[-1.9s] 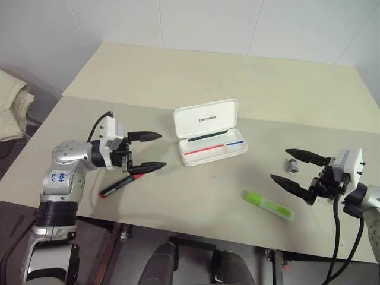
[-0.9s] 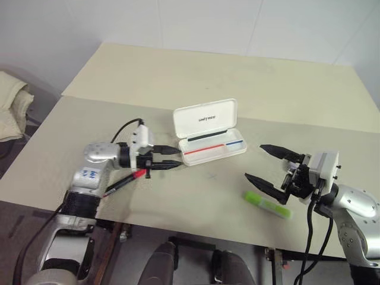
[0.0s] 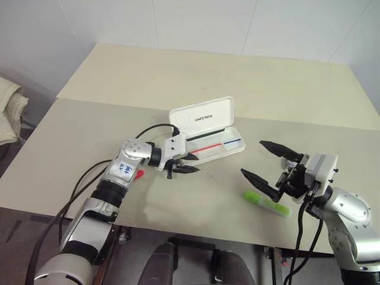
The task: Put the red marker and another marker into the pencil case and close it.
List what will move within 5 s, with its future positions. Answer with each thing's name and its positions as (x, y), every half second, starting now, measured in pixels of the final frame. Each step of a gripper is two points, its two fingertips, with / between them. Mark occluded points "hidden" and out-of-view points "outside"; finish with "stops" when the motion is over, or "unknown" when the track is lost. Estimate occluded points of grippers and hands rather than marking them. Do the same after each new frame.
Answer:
white pencil case: (206, 131) (208, 135) (210, 143) (212, 151) (212, 154) (208, 150) (208, 153) (208, 155) stops
red and black marker: (121, 185) (119, 185) (119, 186) (118, 187) (117, 187) (114, 189) hidden hidden (112, 190) stops
green highlighter: (267, 204) (266, 203) (265, 202) (264, 201) (263, 200) (262, 200) stops
small gray eraser: (290, 163) (287, 162) (286, 161) (284, 160) (283, 160) hidden hidden hidden hidden hidden (280, 159)
left gripper: (198, 159)/(199, 170) (198, 163)/(199, 173) (195, 169)/(195, 180) (193, 176)/(192, 186) (191, 174)/(190, 192) (186, 162)/(187, 188) (187, 172)/(188, 198) (186, 169)/(187, 196) (151, 160)/(158, 185) (115, 165)/(127, 189) (109, 182)/(118, 204)
right gripper: (259, 141)/(240, 169) (259, 135)/(239, 162) (257, 133)/(237, 161) (254, 132)/(236, 160) (250, 129)/(232, 158) (242, 128)/(227, 158) (240, 129)/(226, 159) (239, 129)/(225, 159) (232, 131)/(220, 160) (228, 140)/(221, 171) (227, 155)/(229, 192)

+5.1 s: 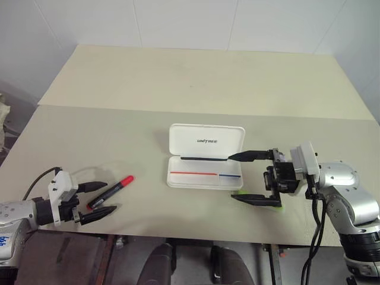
red and black marker: (110, 192) (107, 189) (117, 177) (142, 165) (173, 164) (196, 162) (206, 165) (206, 169) (206, 168) (204, 168) (200, 167)
left gripper: (108, 184)/(117, 207) (110, 185)/(114, 193) (122, 172)/(125, 179) (145, 160)/(147, 169) (175, 160)/(176, 169) (196, 159)/(198, 168) (206, 157)/(208, 172) (207, 151)/(208, 178) (186, 150)/(187, 180) (159, 164)/(157, 195) (157, 166)/(153, 199)
right gripper: (227, 157)/(230, 195) (230, 157)/(232, 195) (233, 159)/(234, 196) (236, 159)/(234, 194) (241, 161)/(234, 196) (245, 162)/(233, 197) (246, 160)/(233, 195) (248, 159)/(234, 192) (250, 163)/(236, 192) (264, 181)/(252, 206) (273, 181)/(265, 206)

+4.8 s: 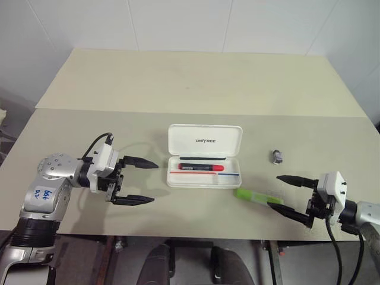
white pencil case: (205, 156) (202, 156) (200, 156) (198, 156) (194, 156) (192, 156) (190, 156) stops
red and black marker: (201, 167) (199, 166) (197, 166) (195, 166) (193, 166) (190, 166) (187, 166) stops
green highlighter: (259, 198) (257, 197) (255, 199) (254, 193) (234, 172) (204, 173) (184, 174) (181, 177) stops
small gray eraser: (277, 157) (274, 156) (271, 155) (269, 154) (266, 152) (264, 151) (261, 150) hidden hidden (259, 149) (258, 149)
left gripper: (159, 167)/(155, 199) (154, 165)/(150, 197) (151, 164)/(148, 196) (155, 165)/(151, 197) (156, 166)/(153, 199) (153, 166)/(152, 198) (153, 165)/(153, 196) (153, 164)/(154, 196) (156, 163)/(157, 195) (165, 158)/(168, 190) (170, 156)/(173, 188)
right gripper: (276, 177)/(267, 202) (267, 187)/(262, 212) (261, 194)/(258, 214) (258, 188)/(256, 200) (240, 167)/(239, 181) (210, 167)/(208, 180) (188, 165)/(187, 179) (181, 160)/(182, 183) (187, 151)/(187, 179) (244, 138)/(234, 159) (266, 139)/(251, 151)

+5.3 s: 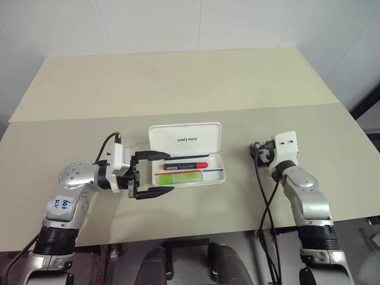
white pencil case: (186, 155) (186, 155) (187, 155) (187, 155) (186, 155) (186, 155) (188, 155) (190, 155) (191, 155) (191, 156) (193, 162)
small gray eraser: (258, 149) (258, 150) (235, 163) (214, 176) (216, 175) (214, 175) (216, 175) (218, 175) stops
left gripper: (171, 156)/(175, 188) (172, 155)/(176, 188) (170, 159)/(173, 191) (167, 162)/(170, 194) (167, 161)/(169, 193) (168, 161)/(170, 193) (155, 152)/(160, 178) (139, 141)/(146, 158) (133, 130)/(134, 133) (149, 124)/(150, 126) (164, 135)/(166, 138)
right gripper: (265, 146)/(251, 151) (261, 147)/(252, 151) (232, 159)/(227, 165) (204, 171)/(203, 179) (207, 171)/(207, 179) (206, 167)/(206, 182) (227, 152)/(221, 176) (250, 141)/(241, 168) (258, 140)/(252, 168) (256, 138)/(249, 166) (252, 141)/(244, 169)

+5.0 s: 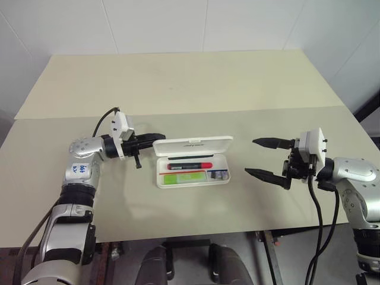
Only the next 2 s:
white pencil case: (193, 162) (195, 169) stops
left gripper: (164, 135)/(166, 138) (184, 164)/(185, 166) (190, 165)/(191, 167) (167, 148)/(170, 156) (131, 123)/(141, 145)
right gripper: (252, 141)/(244, 169) (250, 144)/(241, 172) (247, 144)/(237, 171) (250, 141)/(240, 168) (259, 137)/(248, 163)

